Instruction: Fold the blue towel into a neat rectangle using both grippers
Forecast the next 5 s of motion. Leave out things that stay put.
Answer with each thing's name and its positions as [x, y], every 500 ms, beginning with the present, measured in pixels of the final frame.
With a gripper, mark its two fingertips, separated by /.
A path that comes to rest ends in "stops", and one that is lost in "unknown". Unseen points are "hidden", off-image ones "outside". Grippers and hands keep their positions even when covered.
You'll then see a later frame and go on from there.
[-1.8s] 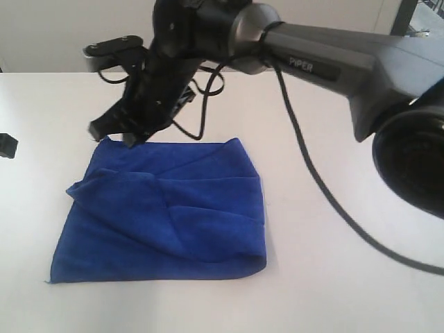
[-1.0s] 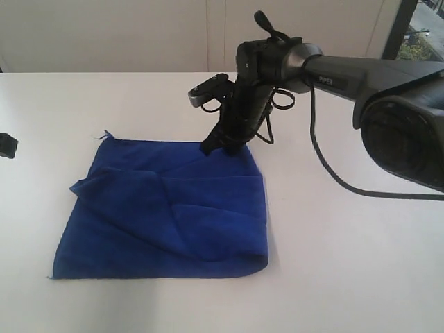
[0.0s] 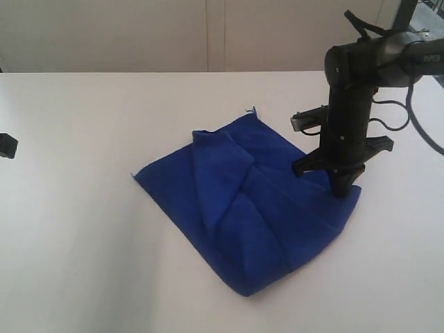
blue towel: [250, 201] [251, 202] [253, 203] [252, 202] [246, 198] [243, 196] [243, 196] [243, 196] [239, 196] [233, 196] [230, 196]
robot's right gripper: [338, 196]/[338, 196] [336, 177]/[337, 177] [184, 191]/[184, 191] [187, 217]/[187, 217] [176, 201]/[176, 201] [164, 174]/[164, 174] [172, 167]/[172, 167] [183, 229]/[183, 229] [181, 245]/[181, 245] [149, 233]/[149, 233] [137, 214]/[138, 214]

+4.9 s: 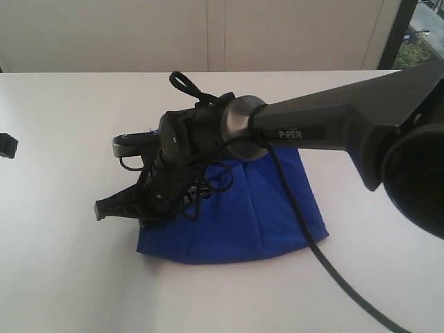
robot's left gripper: outside outside outside [26, 152]/[29, 151] [56, 164]/[59, 163] [89, 163]/[92, 163] [119, 150]/[121, 149] [119, 149]/[121, 148] stops
robot's right gripper: [142, 225]/[143, 225] [227, 139]/[227, 139] [260, 132]/[260, 132] [240, 141]/[253, 142] [242, 142]/[242, 142] [236, 142]/[244, 143] [240, 147]/[241, 147] [235, 140]/[243, 141] [237, 145]/[238, 145] [194, 156]/[195, 157] [195, 139]/[214, 141]

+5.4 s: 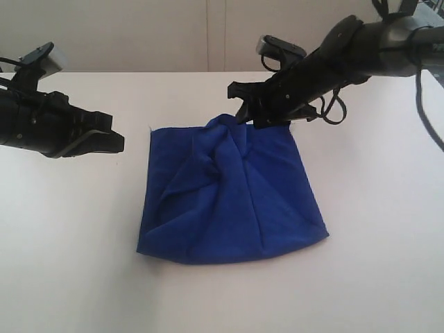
robot's left gripper: [119, 145]/[121, 144] [119, 145]/[121, 144] [119, 145]/[121, 144] [117, 142]/[119, 142] [117, 142]/[119, 142] [117, 142]/[119, 142] [117, 142]/[119, 142] [131, 146]/[133, 146] [183, 154]/[196, 154] [186, 153]/[208, 158] [190, 158]/[193, 159]
robot's right gripper: [235, 120]/[253, 125] [238, 127]/[255, 133] [236, 130]/[237, 130] [212, 150]/[218, 151] [226, 123]/[239, 128] [233, 133]/[251, 146] [229, 141]/[237, 149] [250, 130]/[250, 130] [260, 133]/[260, 133] stops

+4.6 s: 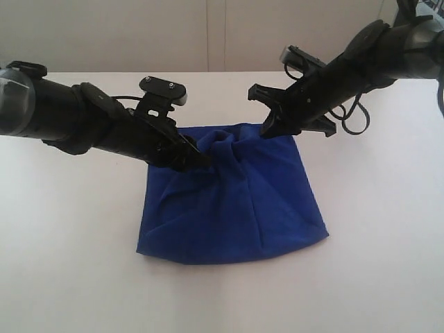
blue towel: [230, 196] [232, 189] [234, 181] [237, 178] [241, 181] [248, 192] [255, 194] [247, 202] [239, 201] [234, 189] [230, 177]
robot's left gripper: [183, 152]/[205, 158] [190, 154]/[193, 155] [210, 87]/[213, 88] [171, 107]/[174, 108] [134, 136]/[137, 137] [118, 157]/[120, 158] [127, 162]/[130, 163] [140, 126]/[143, 126] [153, 103]/[156, 104] [139, 94]/[142, 94] [147, 76]/[150, 76]
robot's right gripper: [261, 133]/[261, 134] [262, 133]/[262, 134] [311, 95]/[311, 95] [339, 76]/[339, 76] [368, 84]/[369, 84] [416, 97]/[417, 97] outside [376, 132]/[376, 131] [335, 97]/[336, 97] [320, 85]/[321, 85] [313, 73]/[314, 73]

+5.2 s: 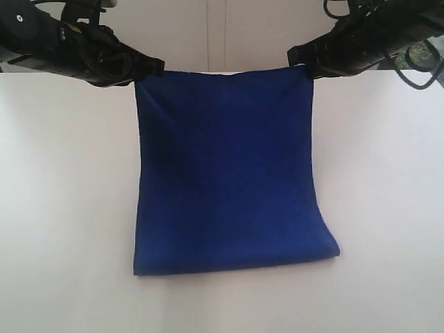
blue towel: [229, 173] [230, 180] [231, 188] stops
robot's left gripper: [142, 70]/[145, 70] [148, 92]/[151, 92] [149, 111]/[151, 111] [150, 110]/[152, 110] [158, 114]/[161, 114] [149, 117]/[173, 115] [133, 118]/[159, 115] [140, 111]/[142, 110] [167, 140]/[169, 139] [170, 149]/[172, 149] [171, 149]/[173, 148]
robot's right gripper: [309, 73]/[310, 73] [301, 87]/[302, 87] [299, 110]/[299, 109] [298, 115]/[299, 115] [299, 117]/[299, 117] [293, 115]/[309, 113] [289, 109]/[304, 108] [285, 96]/[285, 96] [279, 120]/[279, 120] [282, 124]/[282, 124] [288, 123]/[288, 123]

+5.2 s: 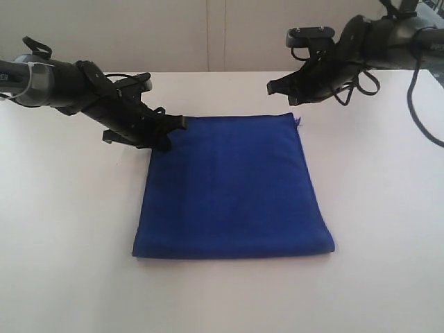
robot's left gripper: [171, 148]/[172, 148] [162, 132]/[164, 132] [168, 180]/[170, 181] [150, 223]/[152, 223] [157, 219]/[159, 220] [157, 240]/[159, 241] [157, 242]/[159, 242] [157, 242]/[159, 242] [157, 243]/[159, 243] [157, 243]/[159, 243] [157, 230]/[159, 231]
robot's right gripper: [291, 103]/[291, 103] [298, 107]/[298, 107] [306, 146]/[306, 146] [303, 207]/[303, 207] [295, 207]/[296, 207] [295, 205]/[295, 205] [295, 210]/[295, 210] [304, 239]/[304, 239] [314, 232]/[314, 232] [320, 241]/[320, 241] [322, 231]/[322, 231]

